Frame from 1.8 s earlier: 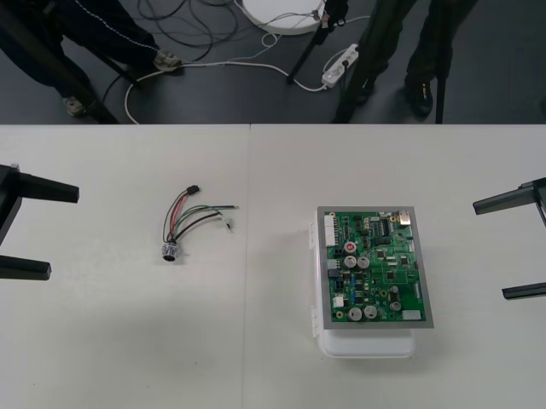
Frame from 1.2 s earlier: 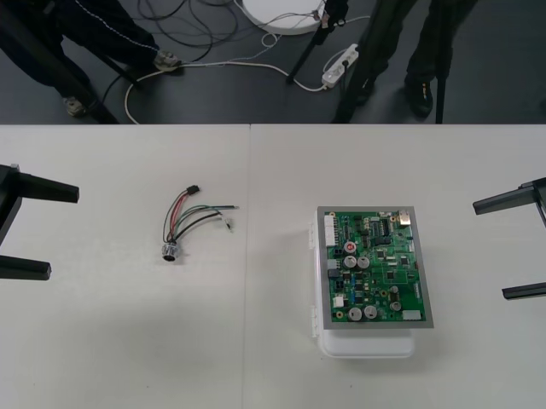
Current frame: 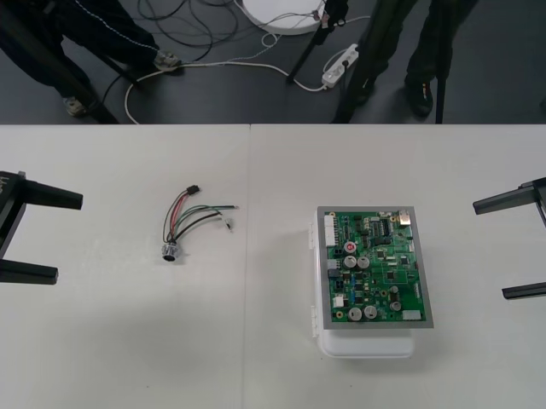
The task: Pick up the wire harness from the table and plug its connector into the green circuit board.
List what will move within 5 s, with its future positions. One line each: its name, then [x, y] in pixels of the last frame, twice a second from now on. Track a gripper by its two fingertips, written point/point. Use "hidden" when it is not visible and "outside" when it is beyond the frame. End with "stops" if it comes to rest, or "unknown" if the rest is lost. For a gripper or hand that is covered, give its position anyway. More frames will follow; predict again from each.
robot's left gripper: [51, 275]/[76, 209] [74, 262]/[89, 202] [106, 248]/[105, 203] [128, 252]/[117, 211] [149, 260]/[131, 223] [174, 265]/[145, 238] [179, 267]/[146, 241] [191, 256]/[153, 239] [190, 263]/[153, 247] [189, 264]/[153, 250] [191, 259]/[154, 246]
robot's right gripper: [498, 285]/[474, 211] [498, 284]/[474, 211] [486, 287]/[464, 214] [479, 263]/[463, 193] [488, 260]/[474, 190] [480, 258]/[471, 190] [472, 271]/[464, 205] [465, 283]/[451, 216] [464, 289]/[447, 220] [474, 286]/[463, 215] [477, 283]/[470, 212]

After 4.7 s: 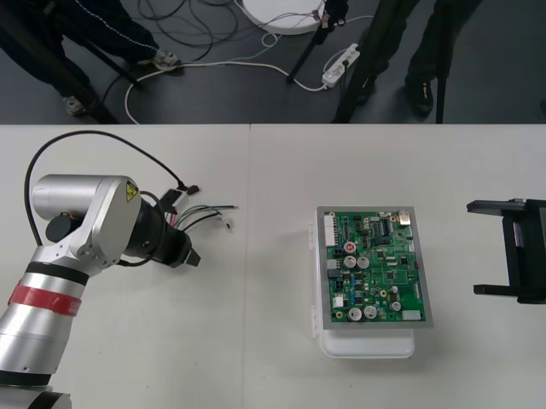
multicolored wire harness: [195, 221] [195, 221] [195, 221] [195, 221] [195, 221] [194, 214] [192, 202] [191, 190] [201, 155] [224, 118] [241, 107]
robot's left gripper: [190, 264]/[153, 251] [191, 259]/[155, 246] [191, 256]/[155, 244] [190, 256]/[154, 243] [185, 256]/[157, 246] [176, 254]/[164, 250] [171, 249]/[160, 245] [173, 229]/[163, 225] [183, 200]/[172, 194] [202, 174]/[192, 165] [210, 170]/[203, 157]

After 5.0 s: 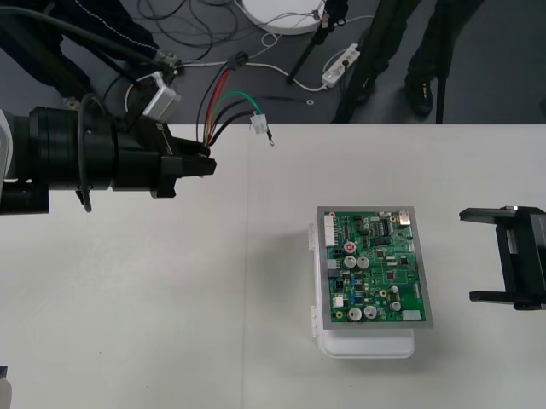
multicolored wire harness: [241, 107] [261, 124] [277, 159] [281, 159] [282, 163] [282, 161] [283, 160] [284, 158] [286, 155] [289, 153] [290, 151]
robot's left gripper: [210, 170]/[203, 157] [218, 184]/[215, 169] [233, 204]/[233, 184] [239, 199]/[238, 178] [243, 189]/[241, 169] [244, 188]/[242, 168] [247, 187]/[244, 167] [247, 187]/[245, 167] [247, 187]/[244, 167] [252, 186]/[249, 166] [253, 186]/[249, 166]
robot's right gripper: [471, 286]/[462, 215] [471, 286]/[462, 216] [471, 287]/[460, 216] [469, 292]/[453, 219] [451, 292]/[428, 221] [413, 262]/[393, 198] [391, 215]/[383, 161] [368, 175]/[377, 142] [356, 136]/[379, 118] [360, 120]/[388, 111] [338, 158]/[364, 140]

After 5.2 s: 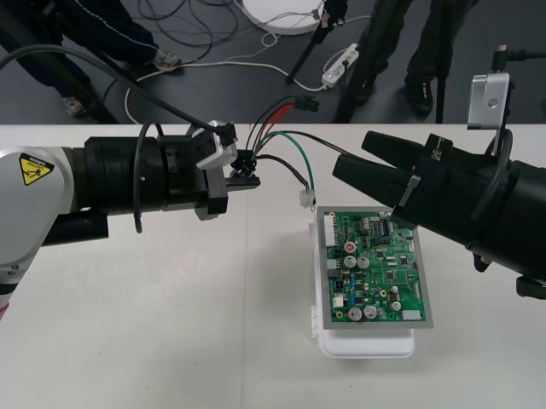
multicolored wire harness: [290, 151] [290, 150] [290, 150] [290, 149] [290, 148] [290, 147] [290, 146] [290, 149] [291, 154] [298, 158] [336, 173]
robot's left gripper: [253, 185]/[250, 166] [254, 185]/[250, 165] [254, 185]/[250, 165] [254, 185]/[250, 165] [254, 184]/[250, 165] [254, 184]/[250, 165] [254, 184]/[250, 164] [255, 187]/[249, 161] [259, 200]/[246, 141] [264, 200]/[250, 141] [270, 214]/[256, 155]
robot's right gripper: [339, 160]/[362, 138] [317, 144]/[342, 122] [305, 120]/[328, 111] [284, 114]/[311, 104] [280, 111]/[306, 102] [283, 96]/[309, 89] [294, 92]/[299, 90] [295, 91]/[298, 91] [295, 93]/[298, 92] [292, 110]/[295, 109] [355, 120]/[356, 116]

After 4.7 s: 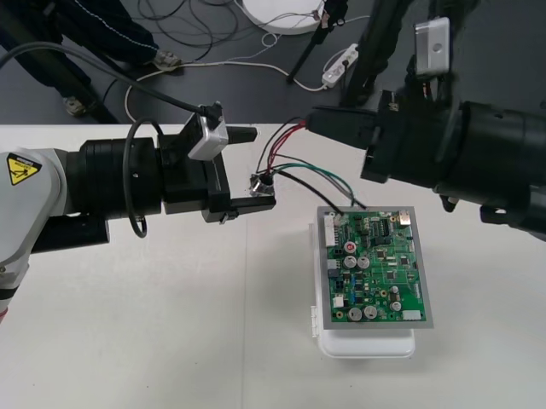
multicolored wire harness: [306, 169] [356, 176] [351, 201] [339, 209] [327, 217] [305, 222] [291, 222] [287, 224] [276, 228] [277, 225] [277, 222]
robot's left gripper: [269, 204]/[254, 145] [269, 219]/[256, 161] [261, 224]/[253, 159] [263, 249]/[267, 174] [268, 257]/[275, 178] [271, 254]/[277, 175] stops
robot's right gripper: [311, 117]/[313, 114] [376, 122]/[376, 118] [387, 156]/[386, 149] [385, 172]/[386, 163] [357, 192]/[359, 182] [325, 200]/[327, 190] [305, 205]/[307, 195] [302, 205]/[304, 194] [288, 210]/[290, 200] [290, 204]/[292, 193] [291, 202]/[293, 192]

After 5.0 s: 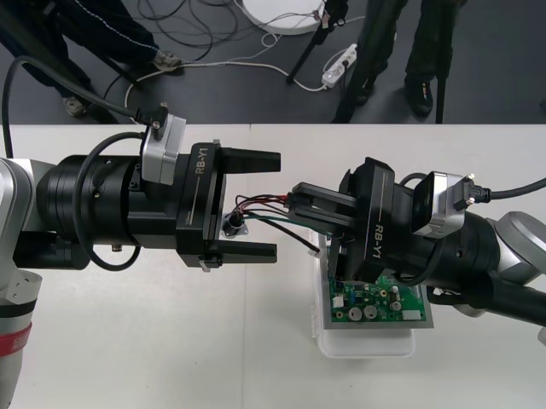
multicolored wire harness: [277, 222] [277, 222] [275, 226] [273, 226] [271, 223] [267, 220] [256, 225] [246, 239] [240, 255] [256, 282] [261, 285]
robot's left gripper: [271, 254]/[277, 174] [273, 223]/[275, 198] [274, 211]/[274, 209] [274, 211]/[274, 209] [274, 211]/[274, 208] [262, 201]/[262, 198] [239, 205]/[240, 203] [227, 226]/[227, 224] [228, 247]/[228, 245] [246, 282]/[246, 281] [256, 277]/[256, 275]
robot's right gripper: [291, 202]/[293, 192] [291, 202]/[293, 192] [291, 203]/[293, 192] [288, 226]/[300, 164] [293, 234]/[309, 146] [319, 240]/[328, 154] [355, 227]/[355, 148] [388, 248]/[392, 177] [441, 291]/[435, 224] [483, 294]/[476, 233] [479, 313]/[471, 255]

